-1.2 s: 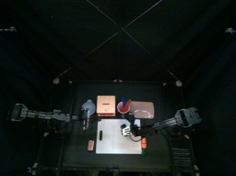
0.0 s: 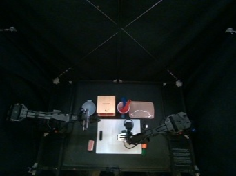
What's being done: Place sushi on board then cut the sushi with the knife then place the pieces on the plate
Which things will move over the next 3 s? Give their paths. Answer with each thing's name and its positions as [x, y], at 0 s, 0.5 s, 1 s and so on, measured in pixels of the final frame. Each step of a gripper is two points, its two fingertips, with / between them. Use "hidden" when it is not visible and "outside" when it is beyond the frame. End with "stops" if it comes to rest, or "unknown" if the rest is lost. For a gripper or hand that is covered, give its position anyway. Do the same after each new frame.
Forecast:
robot's right gripper: [119, 137]/[126, 137] [121, 132]/[128, 130] [128, 119]/[134, 115] [132, 102]/[137, 96] [128, 99]/[131, 93] [125, 102]/[128, 96] [124, 106]/[126, 100]

